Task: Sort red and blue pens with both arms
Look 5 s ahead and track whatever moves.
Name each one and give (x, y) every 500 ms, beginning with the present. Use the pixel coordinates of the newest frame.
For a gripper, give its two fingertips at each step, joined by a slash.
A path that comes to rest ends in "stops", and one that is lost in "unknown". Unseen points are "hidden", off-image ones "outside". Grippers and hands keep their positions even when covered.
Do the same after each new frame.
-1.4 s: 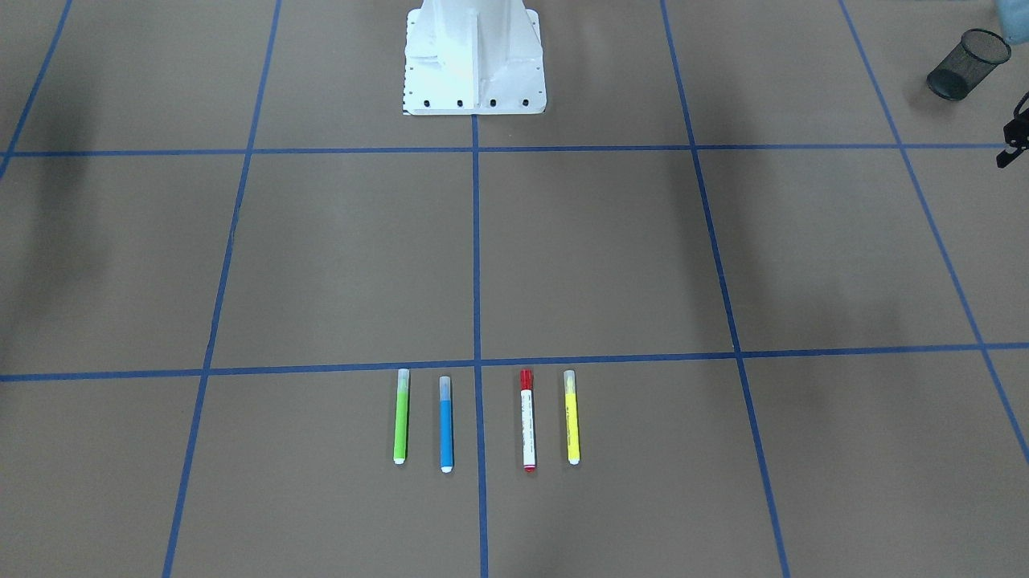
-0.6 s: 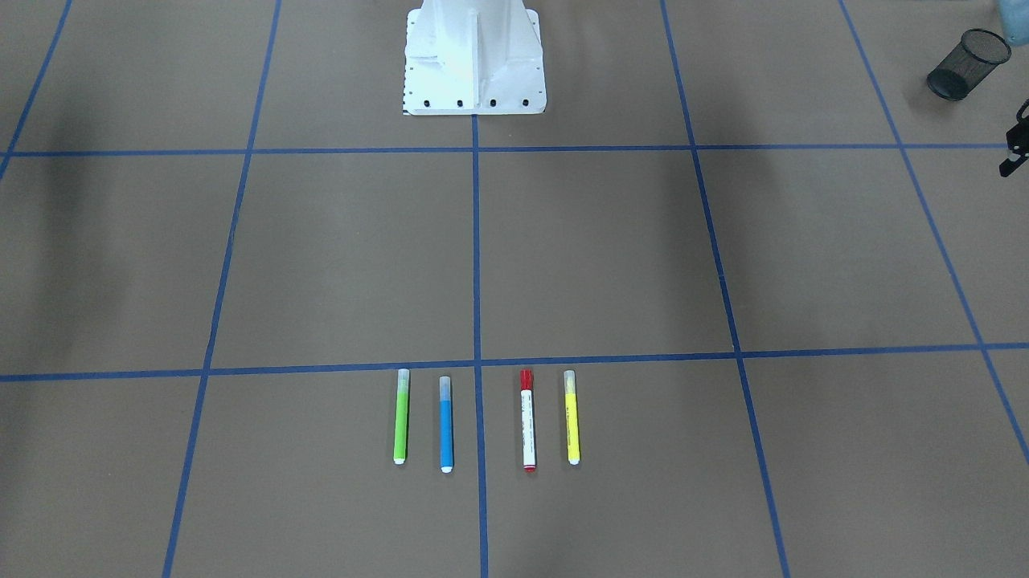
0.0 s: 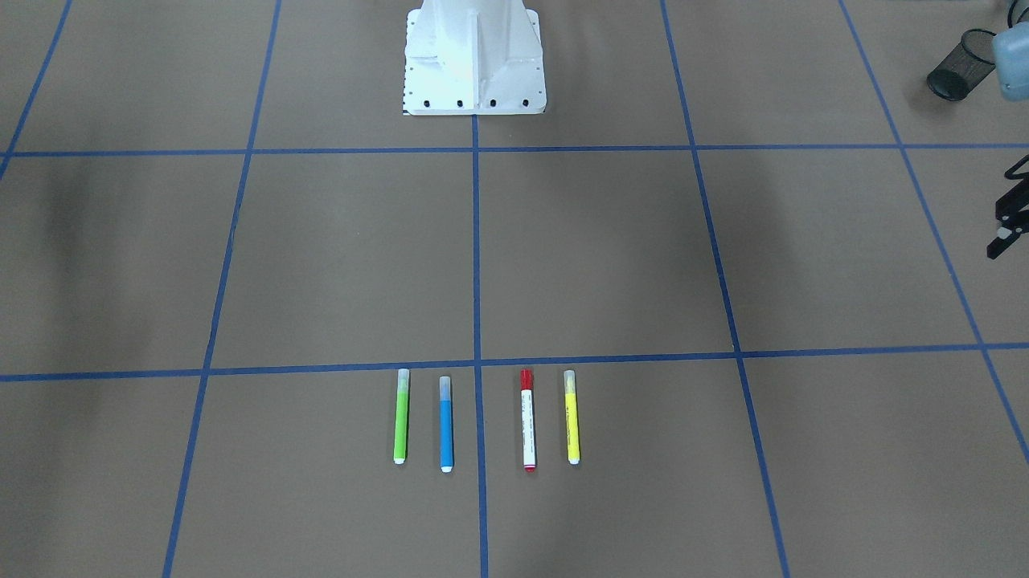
robot's left gripper: outside/(981, 252) (870, 322)/(802, 286) (691, 338)/(629, 302) (585, 364)/(520, 347) (539, 373)/(482, 363) (538, 378)/(496, 372) (537, 384)/(508, 380) (532, 387)/(512, 384) (523, 383)/(512, 381) stops
robot's right gripper: outside outside outside outside outside (3, 276)/outside stops

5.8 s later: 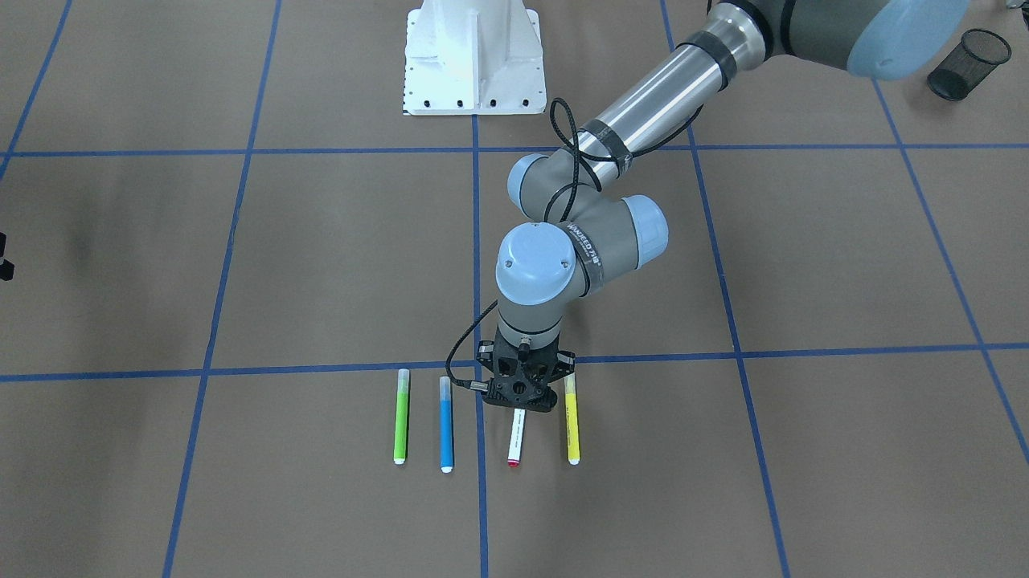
red and white pen: (518, 417) (518, 416) (506, 405) (493, 392) (545, 352) hidden hidden hidden hidden hidden (1000, 3)
robot's left gripper: (525, 381)/(512, 379) (523, 381)/(512, 379) (518, 380)/(507, 378) (497, 363)/(486, 361) (559, 308)/(546, 305) (756, 238)/(741, 233) (1009, 188)/(992, 184) outside outside (1016, 11)/(1016, 12) outside
robot's right gripper: (10, 277)/outside (11, 277)/outside (11, 277)/outside (11, 277)/outside (10, 277)/outside (11, 277)/outside (11, 277)/outside (12, 279)/outside (16, 281)/outside (25, 281)/outside (30, 284)/outside

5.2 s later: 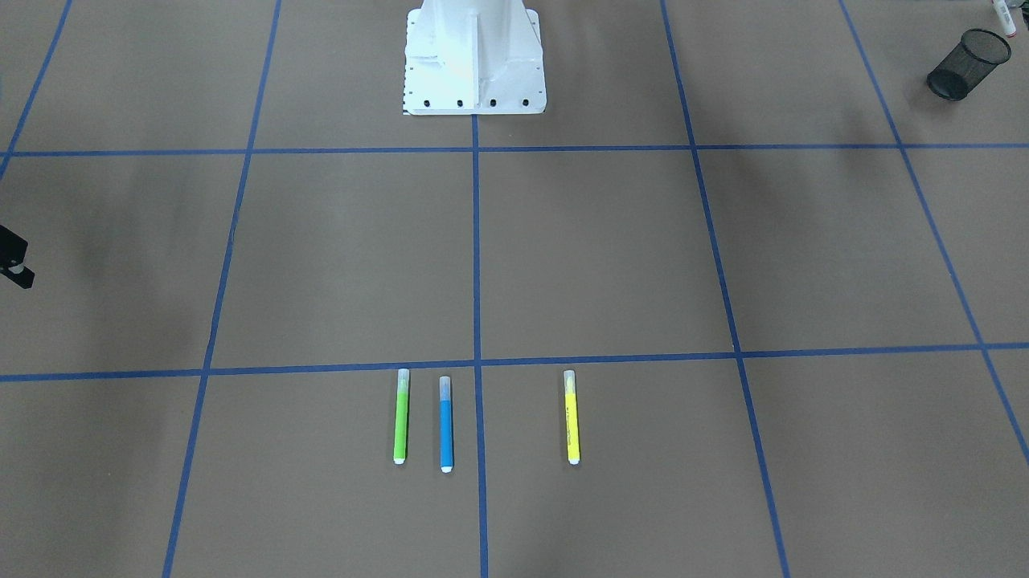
red and white pen: (1000, 3) (984, 18) (972, 32) (972, 46) (971, 59) stops
robot's left gripper: outside (951, 1)/(956, 5) outside/(960, 8) outside/(1009, 9) outside outside outside outside outside outside outside
robot's right gripper: (30, 286)/outside (32, 289)/outside (33, 290)/outside (35, 292)/outside (36, 295)/outside (35, 297)/outside (39, 298)/outside (95, 299)/(22, 309) (225, 300)/(160, 305) (350, 338)/(284, 332) (438, 379)/(372, 371)

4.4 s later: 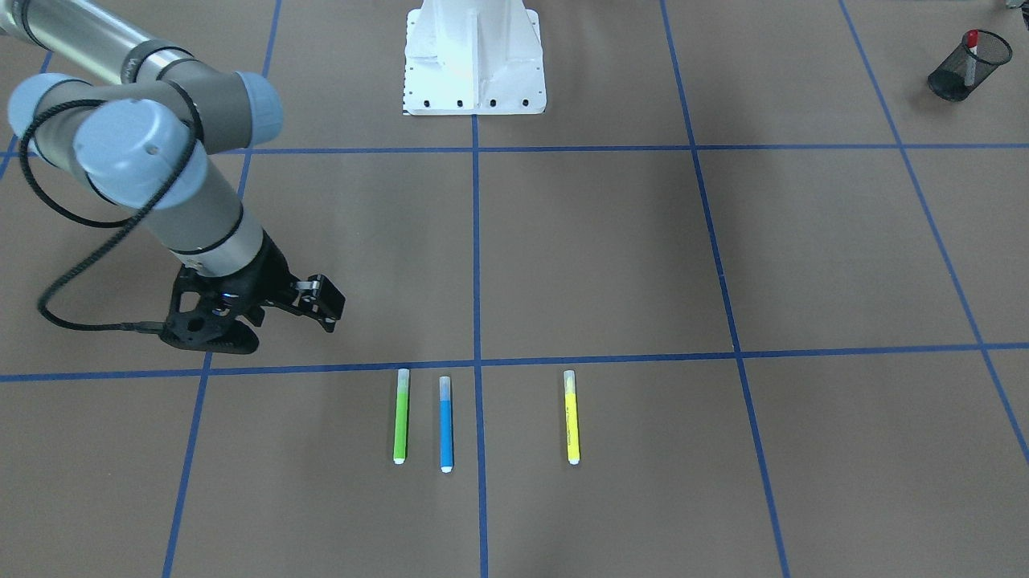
blue pen: (445, 424) (445, 424) (445, 424) (445, 424) (445, 424) (445, 424) (445, 424) (445, 424) (445, 425) (424, 415) (376, 391)
robot's right gripper: (331, 327)/(266, 323) (426, 375)/(360, 368) (468, 389)/(406, 383) (470, 391)/(430, 388) (459, 387)/(437, 386) (458, 383)/(434, 382) (456, 382)/(433, 381) (456, 381)/(434, 380) (454, 380)/(439, 380) (459, 380)/(448, 380) (463, 364)/(451, 364)

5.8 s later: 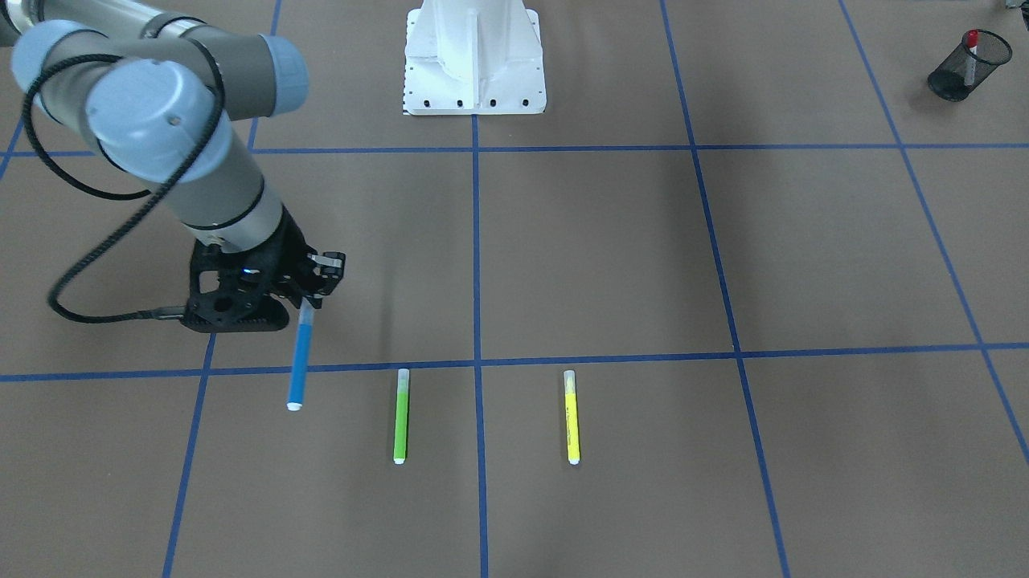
robot's right gripper: (318, 302)/(304, 303) (162, 287)/(148, 289) outside outside outside outside outside outside outside outside outside

